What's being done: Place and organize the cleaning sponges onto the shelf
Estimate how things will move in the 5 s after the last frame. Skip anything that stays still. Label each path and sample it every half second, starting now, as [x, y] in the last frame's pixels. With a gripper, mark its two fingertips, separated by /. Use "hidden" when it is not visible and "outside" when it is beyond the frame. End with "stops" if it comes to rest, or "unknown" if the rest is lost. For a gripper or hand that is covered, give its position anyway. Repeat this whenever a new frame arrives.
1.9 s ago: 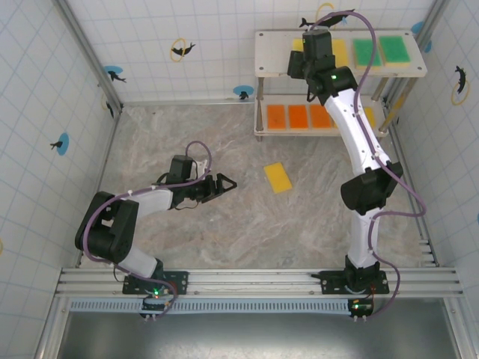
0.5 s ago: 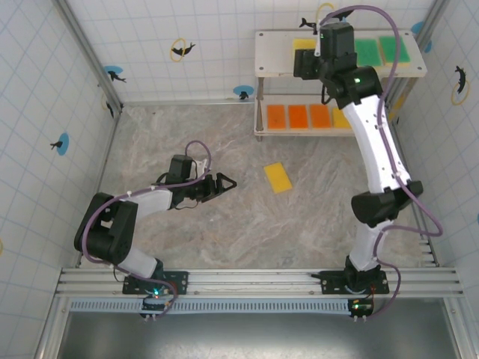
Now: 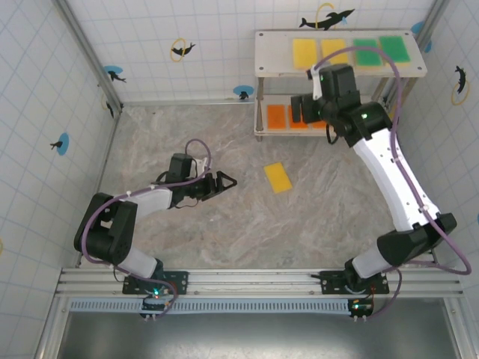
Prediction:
yellow sponge: [278, 177] [278, 177] [278, 177] [278, 177] [278, 177] [278, 178] [279, 177] [280, 177] [279, 178] [281, 176] [282, 160]
robot's left gripper: [222, 190]/[235, 183] [223, 186]/[236, 178] [221, 186]/[235, 177] [223, 182]/[237, 172] [228, 181]/[243, 171] stops
robot's right gripper: [294, 103]/[326, 97] [283, 159]/[310, 154] [267, 177]/[292, 171] [268, 187]/[292, 182] [268, 188]/[292, 182] [270, 188]/[291, 184] [273, 186]/[290, 183] [274, 185]/[289, 183] [275, 187]/[289, 185] [277, 185]/[291, 183] [277, 173]/[293, 171]

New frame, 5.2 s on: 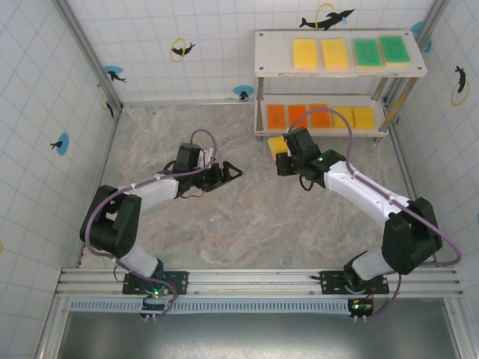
yellow sponge: [281, 150] [287, 102] [289, 60] [283, 41] [290, 37] [282, 41] stops
robot's right gripper: [278, 162]/[294, 161] [282, 118]/[301, 117] [281, 79]/[302, 79] [275, 64]/[296, 64] [282, 58]/[302, 58] [270, 63]/[290, 64] [273, 56]/[293, 58] stops

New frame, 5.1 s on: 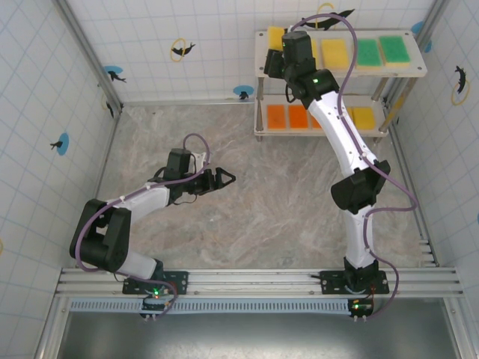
yellow sponge: [280, 41] [275, 54] stops
robot's left gripper: [219, 184]/[234, 179] [219, 184]/[234, 179] [218, 184]/[234, 179] [218, 184]/[234, 179] [218, 184]/[234, 179] [219, 184]/[234, 179] [219, 185]/[234, 179] [219, 185]/[234, 179] [214, 177]/[230, 173] [193, 157]/[214, 156] [165, 145]/[190, 141]
robot's right gripper: [270, 56]/[292, 60] [270, 57]/[292, 60] [268, 58]/[291, 61] [268, 58]/[291, 60] [269, 57]/[292, 59] [267, 57]/[291, 58] [267, 57]/[291, 57] [271, 48]/[297, 48] [280, 48]/[308, 45] [312, 102]/[342, 99] [316, 150]/[342, 148]

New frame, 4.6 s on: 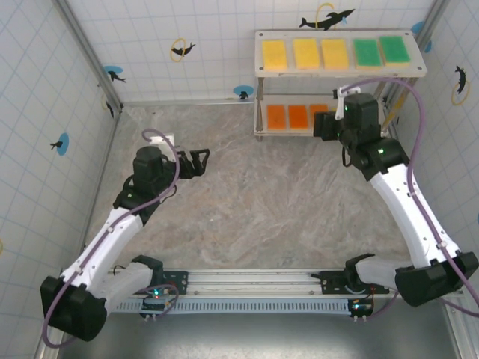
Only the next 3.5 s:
robot's left gripper: [185, 153]/[208, 151] [161, 146]/[187, 140] [162, 148]/[189, 143] [154, 150]/[182, 148] [142, 164]/[168, 161] stops
robot's right gripper: [316, 115]/[345, 113] [315, 154]/[341, 152] [334, 162]/[363, 164] [335, 158]/[362, 161] [342, 154]/[369, 159] stops

